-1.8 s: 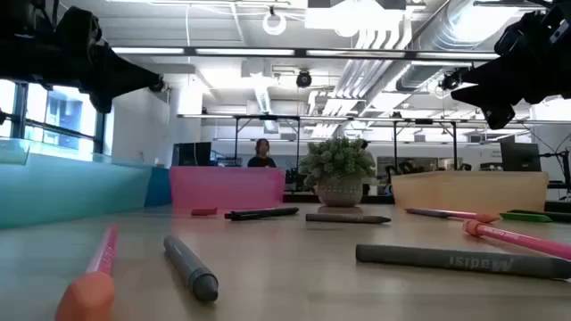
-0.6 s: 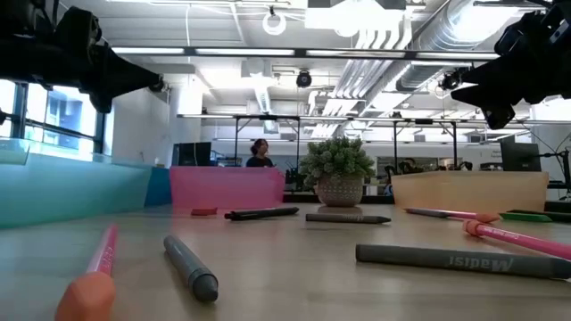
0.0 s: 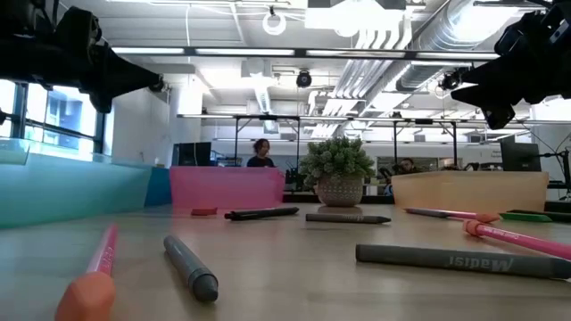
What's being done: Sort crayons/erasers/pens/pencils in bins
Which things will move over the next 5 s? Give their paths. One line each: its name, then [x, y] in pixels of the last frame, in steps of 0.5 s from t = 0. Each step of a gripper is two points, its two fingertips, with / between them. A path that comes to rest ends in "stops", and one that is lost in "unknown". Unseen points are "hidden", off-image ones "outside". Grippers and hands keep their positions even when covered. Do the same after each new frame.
robot's left gripper: [160, 80]/[160, 80] [160, 80]/[160, 80] [160, 80]/[160, 80] [160, 80]/[160, 79] [160, 79]/[160, 78] [160, 77]/[160, 76] [160, 67]/[160, 67] stops
robot's right gripper: [459, 83]/[451, 98] [459, 83]/[451, 98] [459, 83]/[451, 98] [459, 83]/[451, 98] [446, 61]/[442, 79] [455, 7]/[449, 28] [448, 5]/[444, 25] [432, 32]/[438, 49] [440, 78]/[453, 89] [455, 130]/[471, 135] [475, 179]/[491, 179]

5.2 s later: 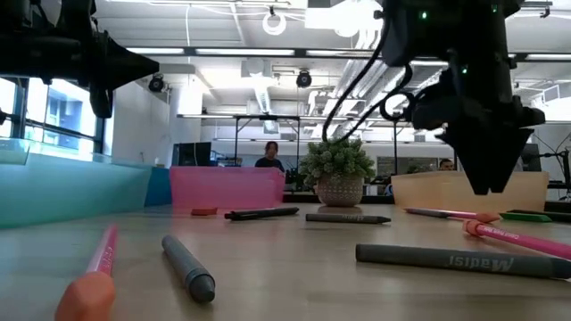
pink pencil with orange eraser cap: [453, 214] [453, 214] [453, 214] [452, 214] [447, 202] [437, 143] [427, 85] [432, 74] hidden hidden hidden
gray Madisi crayon: [473, 261] [471, 260] [466, 256] [461, 252] [456, 248] [451, 244] [446, 241] stops
gray crayon: [427, 213] [427, 213] [427, 213] [427, 213] hidden hidden [311, 215] [320, 215] [325, 214] stops
robot's left gripper: [160, 68]/[160, 67] [160, 68]/[160, 67] [160, 67]/[160, 67] [160, 67]/[160, 67] [160, 67]/[160, 67] [160, 68]/[160, 67] [160, 68]/[160, 68] [160, 68]/[160, 67] [160, 68]/[160, 68] [159, 78]/[160, 74] [158, 87]/[160, 73]
robot's right gripper: [481, 196]/[496, 193] [479, 217]/[493, 212] [482, 231]/[497, 226] [494, 231]/[497, 230] [496, 212]/[498, 211] [456, 150]/[458, 150] [441, 95]/[443, 96] [454, 106]/[455, 106] [475, 143]/[476, 143] [486, 168]/[487, 168] [490, 186]/[491, 186]

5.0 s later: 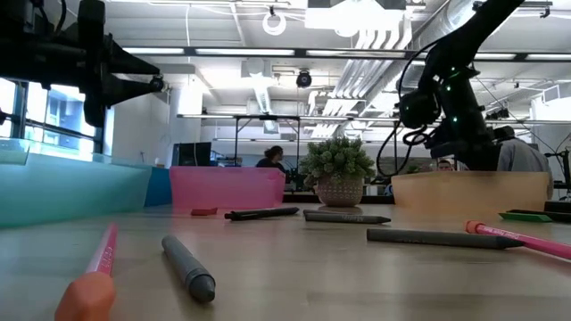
robot's left gripper: [158, 87]/[160, 73] [160, 80]/[160, 65] [159, 42]/[159, 27] [167, 54]/[171, 43] [189, 61]/[197, 51] [189, 114]/[202, 107] [196, 153]/[211, 148] [203, 180]/[219, 177] [204, 189]/[220, 187] [222, 177]/[236, 174] [214, 186]/[227, 184]
robot's right gripper: [490, 186]/[491, 186] [490, 190]/[495, 187] [481, 174]/[490, 171] [437, 134]/[447, 137] [399, 102]/[406, 105] stops

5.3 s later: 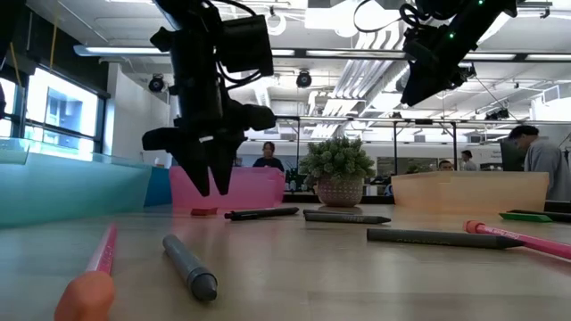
red eraser: [204, 211] [204, 211] [200, 207] [219, 192] [239, 175] [241, 159] [242, 143] [238, 160] [236, 167] [236, 168] [239, 156]
robot's left gripper: [211, 196]/[225, 195] [206, 205]/[221, 205] [202, 213]/[216, 214] [208, 215]/[210, 215] [263, 173]/[263, 173] [268, 119]/[268, 119] [244, 142]/[245, 142] [240, 168]/[240, 168] [239, 167]/[242, 167] [234, 167]/[244, 166] [216, 159]/[223, 165]
robot's right gripper: [402, 103]/[408, 106] [402, 103]/[408, 106] [402, 103]/[408, 106] [402, 103]/[408, 106] [402, 101]/[407, 103] [401, 101]/[406, 103] [399, 98]/[406, 104] [405, 98]/[413, 106] [412, 105]/[423, 113] [419, 118]/[431, 124] [392, 103]/[403, 111]

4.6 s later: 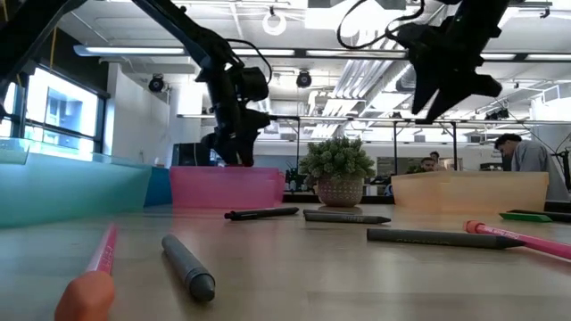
red eraser: [236, 168] [240, 153] [244, 139] [247, 128] [249, 123] [251, 119] hidden hidden hidden hidden hidden
robot's left gripper: [237, 168]/[249, 165] [221, 154]/[228, 161] [246, 154]/[252, 152] [254, 120]/[256, 113] [253, 119]/[254, 113] [255, 118]/[256, 111] [261, 115]/[262, 109] [246, 125]/[247, 121] [239, 135]/[240, 129] [254, 120]/[257, 113] [272, 111]/[277, 103]
robot's right gripper: [413, 115]/[425, 122] [390, 102]/[401, 110] [349, 70]/[358, 79] [305, 53]/[311, 64] [267, 83]/[274, 92] [259, 105]/[267, 113] [262, 110]/[270, 119] [280, 116]/[289, 123] [320, 120]/[329, 125] [367, 126]/[373, 130] [425, 135]/[433, 140]

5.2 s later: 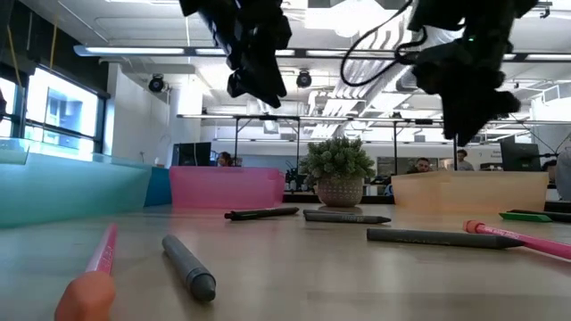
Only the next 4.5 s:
black pen: [551, 216] [551, 216] [551, 216] [551, 216] [551, 216] [550, 216] [547, 216] [546, 216] [542, 202] [497, 155]
robot's left gripper: [278, 106]/[283, 97] [270, 64]/[276, 51] [240, 39]/[246, 27] [204, 79]/[211, 72] [197, 99]/[203, 95] [204, 101]/[210, 95] [207, 100]/[213, 93] [203, 100]/[209, 93] [198, 100]/[201, 90] [202, 101]/[206, 88]
robot's right gripper: [450, 140]/[461, 146] [505, 158]/[520, 163] [541, 160]/[561, 163] [569, 185]/outside outside outside outside outside outside [545, 159]/[547, 160]

